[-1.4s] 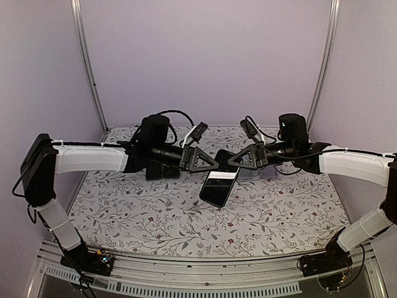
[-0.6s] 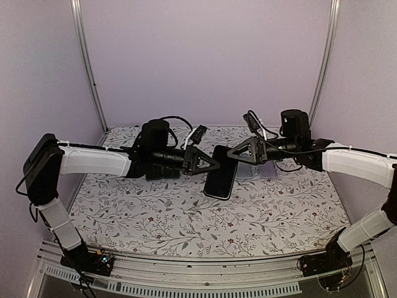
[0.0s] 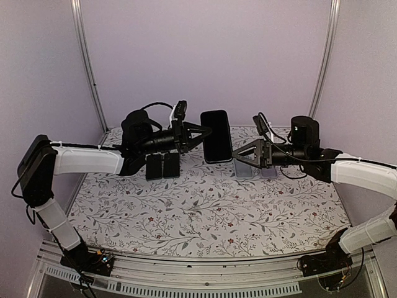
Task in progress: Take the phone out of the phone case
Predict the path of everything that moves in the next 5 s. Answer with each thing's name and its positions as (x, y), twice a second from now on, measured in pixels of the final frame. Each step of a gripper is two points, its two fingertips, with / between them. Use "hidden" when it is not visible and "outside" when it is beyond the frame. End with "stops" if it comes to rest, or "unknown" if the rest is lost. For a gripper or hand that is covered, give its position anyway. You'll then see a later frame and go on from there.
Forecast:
black smartphone: (216, 136) (215, 132) (214, 129) (214, 128) (219, 128) (220, 126) (221, 125) (221, 127) (220, 129) (219, 128) (222, 121)
black phone case: (216, 137) (215, 133) (214, 129) (214, 128) (219, 128) (221, 127) (222, 126) (221, 128) (220, 130) (219, 128) (222, 122)
robot's left gripper: (210, 132)/(210, 131) (210, 129)/(209, 127) (208, 126)/(208, 124) (208, 124)/(207, 123) (215, 125)/(214, 124) (215, 123)/(215, 122) (216, 121)/(215, 119) (219, 125)/(218, 123) (216, 130)/(214, 121) (206, 138)/(209, 125) (202, 143)/(205, 131)
robot's right gripper: (233, 155)/(237, 159) (232, 152)/(237, 156) (233, 150)/(237, 154) (233, 150)/(237, 153) (228, 153)/(231, 157) (227, 148)/(227, 149) (227, 145)/(228, 145) (230, 148)/(232, 148) (226, 151)/(227, 151) (225, 147)/(226, 148) (227, 141)/(228, 141)

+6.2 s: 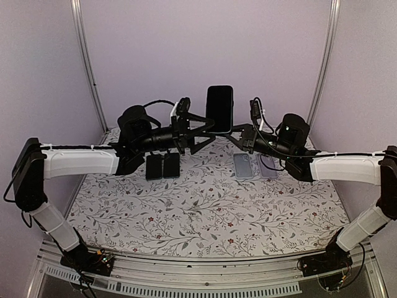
black smartphone: (219, 109) (219, 107) (219, 105) (218, 105) (217, 107) (215, 111) (212, 116) (211, 119) (214, 125) (191, 125) (158, 140)
black phone case: (220, 110) (219, 108) (219, 106) (218, 106) (217, 108) (215, 112) (213, 117) (213, 121) (228, 115) (240, 115) (243, 116)
robot's left gripper: (215, 137)/(214, 124) (215, 136)/(214, 122) (211, 134)/(206, 120) (211, 129)/(205, 117) (210, 130)/(207, 122) (210, 131)/(208, 125) (208, 129)/(208, 127) (208, 132)/(208, 130) (210, 137)/(210, 136) (189, 137)/(190, 136) (153, 148)/(154, 147)
robot's right gripper: (222, 131)/(222, 131) (221, 130)/(221, 131) (218, 130)/(218, 130) (217, 129)/(217, 129) (215, 130)/(215, 130) (212, 133)/(213, 133) (211, 140)/(211, 141) (215, 141)/(216, 141) (231, 134)/(232, 135) (243, 134)/(245, 135) (249, 135)/(251, 136)

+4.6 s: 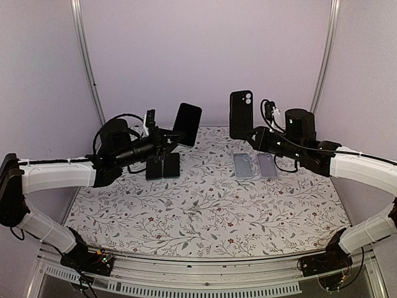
black smartphone: (187, 125) (152, 142) (136, 158) (134, 165) (136, 165) (138, 165) stops
black phone case: (241, 115) (243, 117) (245, 116) (247, 116) (247, 118) (247, 119) (247, 119) (247, 119) (246, 120) (249, 126) (269, 138)
robot's left gripper: (184, 136)/(184, 135) (148, 151)/(149, 150) (135, 166)/(136, 165) (133, 173)/(134, 172) (137, 172)/(137, 171) (137, 172)/(138, 171) (134, 178)/(138, 174) (132, 176)/(137, 172) (129, 176)/(135, 172) (127, 171)/(137, 166) (129, 155)/(144, 148)
robot's right gripper: (245, 134)/(246, 134) (249, 136)/(251, 136) (249, 137)/(251, 137) (251, 137)/(253, 137) (252, 139)/(253, 139) (252, 139)/(253, 139) (252, 139)/(253, 139) (252, 139)/(253, 139) (251, 139)/(253, 140) (254, 145)/(255, 145) (275, 154)/(277, 155)

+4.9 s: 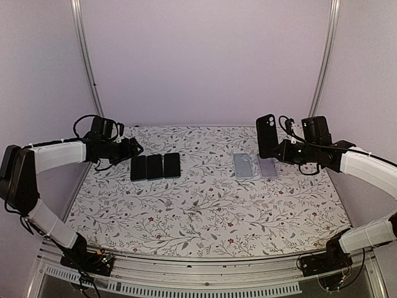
black phone case: (267, 136) (283, 152) (288, 160) (290, 161) (290, 164) stops
robot's left gripper: (129, 156)/(143, 150) (132, 149)/(148, 142) (134, 148)/(149, 142) (135, 150)/(150, 144) (135, 150)/(150, 145) (135, 151)/(150, 146) (138, 150)/(154, 147) (126, 148)/(146, 147) (109, 148)/(132, 146) (97, 152)/(120, 150) (86, 156)/(109, 154)
robot's right gripper: (272, 152)/(274, 153) (291, 164)/(292, 165) (294, 170)/(295, 171) (295, 170)/(298, 171) (295, 171)/(302, 173) (295, 168)/(307, 172) (297, 147)/(316, 153) (301, 143)/(320, 148) (308, 149)/(328, 153) (304, 156)/(324, 158) (303, 151)/(323, 152)

